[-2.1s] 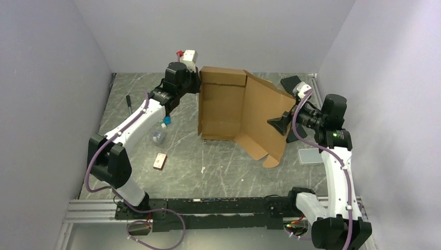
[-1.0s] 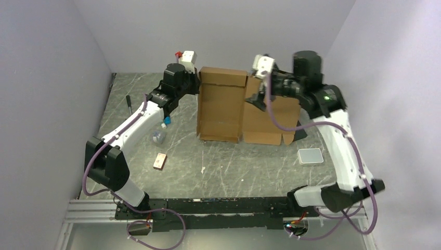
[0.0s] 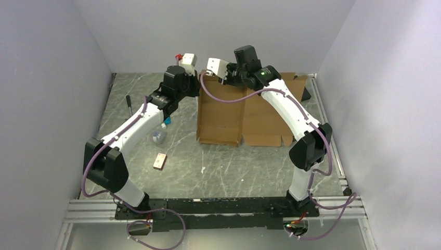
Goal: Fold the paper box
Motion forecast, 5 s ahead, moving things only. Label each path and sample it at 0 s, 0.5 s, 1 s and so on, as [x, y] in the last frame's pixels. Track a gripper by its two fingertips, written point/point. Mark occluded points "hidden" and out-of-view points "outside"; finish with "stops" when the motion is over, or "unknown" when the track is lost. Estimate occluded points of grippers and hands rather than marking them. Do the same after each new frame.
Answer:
brown cardboard box: [248, 110] [242, 117] [242, 139] [243, 153] [243, 156] stops
robot's left gripper: [201, 85]/[201, 85] [199, 86]/[206, 86] [173, 99]/[190, 102] [181, 141]/[194, 140] [192, 139]/[200, 136] [200, 135]/[206, 133] [202, 136]/[205, 135] [201, 136]/[205, 135] [199, 109]/[212, 113] [228, 109]/[230, 123] [229, 124]/[229, 126]
robot's right gripper: [230, 80]/[232, 74] [231, 80]/[231, 80] [231, 100]/[231, 100] [233, 126]/[233, 125] [231, 131]/[231, 127] [227, 130]/[229, 125] [226, 129]/[226, 129] [225, 133]/[228, 124] [243, 123]/[248, 107] [256, 137]/[262, 117] [258, 136]/[263, 116]

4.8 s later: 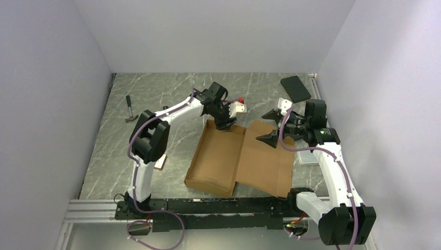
brown cardboard box: [241, 158] [240, 158] [235, 149] [229, 133] [224, 128] [219, 126] [220, 123] [220, 121] [220, 121] [223, 122] [223, 125]
robot's left gripper: [229, 121]/[230, 130] [228, 125]/[228, 125] [213, 123]/[213, 123] [194, 119]/[194, 119] [190, 132]/[190, 132] [188, 139]/[188, 139] [192, 139]/[195, 138] [184, 138]/[198, 134] [185, 139]/[199, 136] [193, 140]/[193, 140] [193, 141]/[193, 141]
robot's right gripper: [256, 137]/[262, 117] [257, 136]/[263, 116] [257, 135]/[263, 116] [257, 135]/[263, 117] [256, 133]/[262, 117] [248, 134]/[255, 120] [253, 129]/[265, 120] [253, 127]/[263, 121] [253, 128]/[262, 123] [252, 128]/[261, 123] [254, 124]/[264, 120]

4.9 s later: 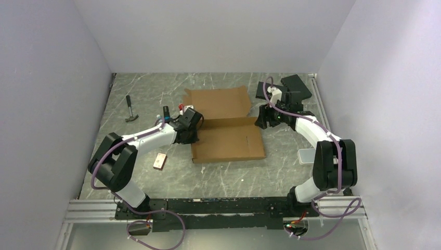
robot's right gripper: [255, 123]/[265, 119] [256, 125]/[261, 123] [261, 124]/[261, 124] [259, 121]/[260, 121] [256, 118]/[256, 118] [252, 118]/[252, 118] [244, 122]/[247, 121] [245, 127]/[249, 126] [256, 122]/[261, 121] [261, 123]/[267, 123] [258, 126]/[259, 126]

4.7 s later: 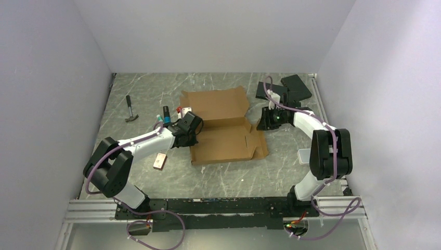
robot's right gripper: [257, 128]/[261, 128] [255, 124]/[255, 124] [246, 126]/[249, 125] [242, 129]/[246, 128] [245, 128]/[246, 127] [249, 129]/[250, 129] [255, 130]/[258, 129] [261, 127]/[265, 127] [260, 133]/[263, 134] [254, 134]/[257, 136] [252, 130]/[260, 134]

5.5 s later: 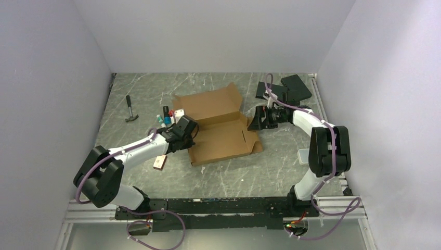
robot's left gripper: [188, 143]/[188, 143] [188, 144]/[188, 144] [193, 139]/[193, 139] [194, 142]/[194, 142] [194, 141]/[194, 141] [193, 142]/[193, 142] [193, 143]/[193, 143] [194, 142]/[194, 142] [196, 139]/[196, 139] [204, 142]/[204, 142] [203, 145]/[203, 145]
robot's right gripper: [248, 129]/[259, 127] [256, 128]/[257, 128] [255, 122]/[256, 122] [247, 130]/[252, 128] [243, 132]/[250, 129] [241, 132]/[248, 131] [244, 132]/[249, 133] [244, 136]/[250, 135] [251, 130]/[251, 130] stops

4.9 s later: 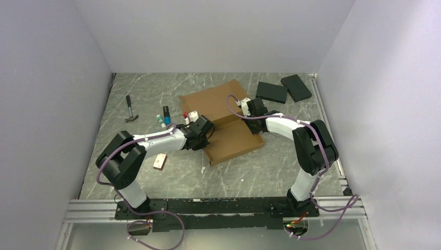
robot's left gripper: [204, 145]/[204, 145] [202, 142]/[207, 141] [198, 142]/[209, 139] [203, 140]/[203, 140] [200, 137]/[203, 137] [195, 132]/[205, 133] [177, 129]/[192, 128] [150, 144]/[165, 132] [150, 145]/[161, 133] [151, 139]/[158, 130] [158, 132]/[166, 125]
robot's right gripper: [253, 130]/[253, 129] [247, 132]/[258, 125] [247, 131]/[259, 124] stops

